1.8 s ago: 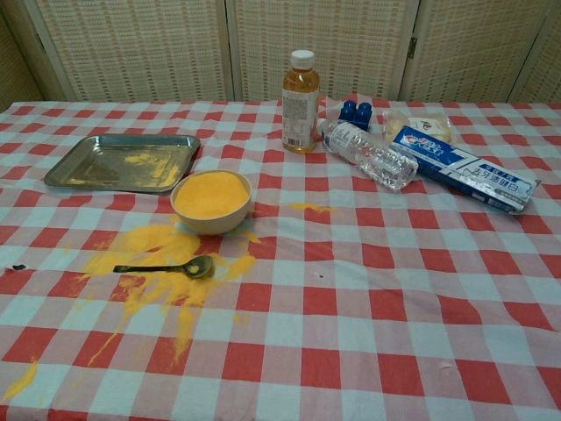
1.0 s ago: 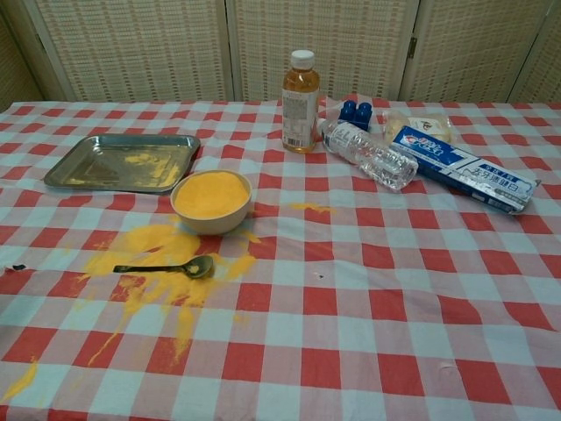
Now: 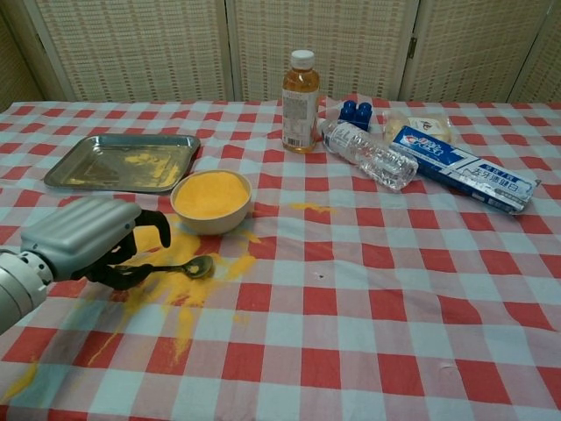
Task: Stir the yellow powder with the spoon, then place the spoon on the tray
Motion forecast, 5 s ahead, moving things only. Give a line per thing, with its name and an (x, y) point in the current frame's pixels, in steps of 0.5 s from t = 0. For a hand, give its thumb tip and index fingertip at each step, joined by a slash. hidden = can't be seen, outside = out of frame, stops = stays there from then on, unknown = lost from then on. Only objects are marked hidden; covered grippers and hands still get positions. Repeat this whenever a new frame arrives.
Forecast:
dark spoon: (170, 268) (170, 268) (171, 268) (170, 268) (164, 265) (160, 211) (176, 183) (192, 190) (196, 199) stops
left robot hand: (149, 268)/(167, 246) (167, 271)/(179, 255) (170, 273)/(177, 263) (172, 272)/(176, 264) (166, 268)/(171, 261) (162, 214)/(166, 207) (179, 186)/(182, 179) (187, 185)/(198, 166) (168, 187)/(186, 168) (130, 197)/(149, 186) (129, 206)/(151, 193)

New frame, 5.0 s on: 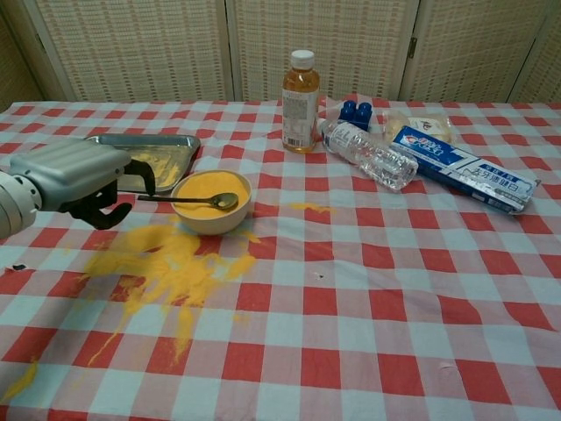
dark spoon: (195, 200) (201, 207) (209, 210) (213, 210) (213, 210) (212, 210) (208, 210) (207, 210) (207, 210) (205, 209) (203, 207)
left robot hand: (129, 206)/(151, 193) (140, 229)/(160, 220) (158, 236)/(182, 213) (176, 252)/(201, 218) (188, 252)/(207, 223) (188, 242)/(200, 227) (187, 237)/(195, 225) (188, 241)/(201, 223) (181, 240)/(195, 223) (176, 236)/(188, 221) (167, 231)/(178, 219)

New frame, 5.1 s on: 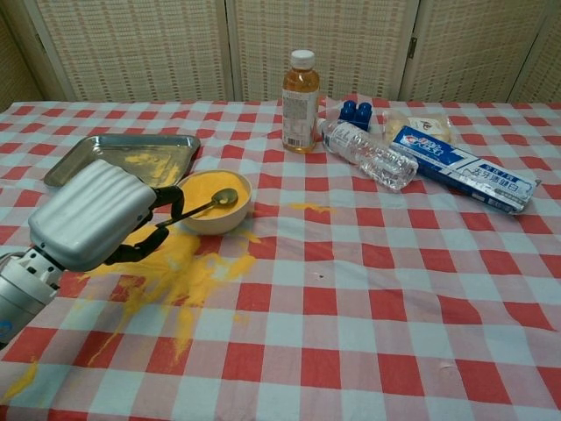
dark spoon: (202, 207) (202, 208) (201, 207) (201, 208) (201, 208) (202, 209) (201, 212) (199, 213) (197, 215) stops
left robot hand: (166, 230)/(175, 218) (166, 232)/(181, 215) (163, 229)/(178, 211) (163, 232)/(179, 216) (160, 229)/(174, 213) (164, 229)/(175, 218) (168, 235)/(179, 224) (174, 240)/(186, 227) (181, 243)/(199, 220) (179, 243)/(193, 228) (179, 240)/(189, 229)

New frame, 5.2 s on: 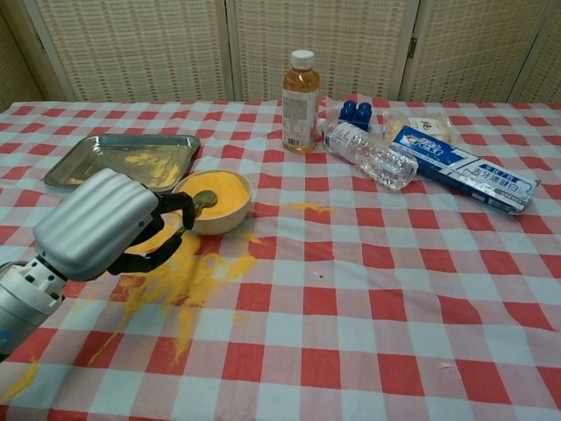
dark spoon: (194, 216) (191, 215) (187, 213) (179, 209) (177, 195) (183, 179) (188, 176) (186, 186) (186, 184) (188, 178) (184, 187)
left robot hand: (179, 238)/(188, 228) (174, 232)/(181, 227) (170, 230)/(175, 224) (165, 221)/(170, 216) (160, 197)/(164, 192) (161, 170)/(165, 166) (164, 158)/(168, 153) (161, 164)/(165, 159) (157, 158)/(161, 154) (158, 153)/(162, 149) (150, 166)/(154, 162)

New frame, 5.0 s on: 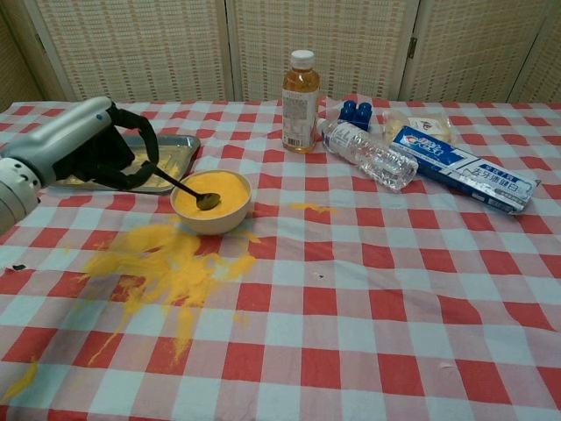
dark spoon: (184, 187) (178, 170) (181, 166) (182, 177) (183, 182) (182, 170) (183, 170) (188, 178) (181, 177) (188, 194) (199, 188)
left robot hand: (150, 166)/(154, 162) (143, 148)/(148, 144) (147, 146)/(151, 142) (149, 161)/(153, 156) (151, 163)/(155, 159) (152, 148)/(156, 143) (155, 152)/(160, 146) (156, 154)/(160, 150) (155, 166)/(160, 161) (164, 181)/(168, 176) (165, 164)/(170, 159)

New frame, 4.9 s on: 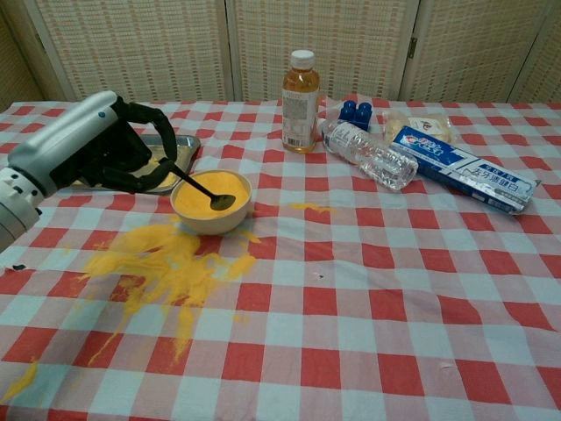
dark spoon: (201, 188) (193, 189) (179, 160) (187, 171) (186, 182) (180, 165) (183, 138) (148, 123) (111, 143) (118, 164) (118, 164)
left robot hand: (167, 163)/(172, 159) (156, 166)/(160, 161) (144, 141)/(149, 137) (149, 151)/(154, 147) (145, 162)/(150, 157) (138, 144)/(142, 140) (140, 119)/(144, 114) (110, 104)/(114, 100) (86, 120)/(93, 103) (106, 139)/(110, 85) outside

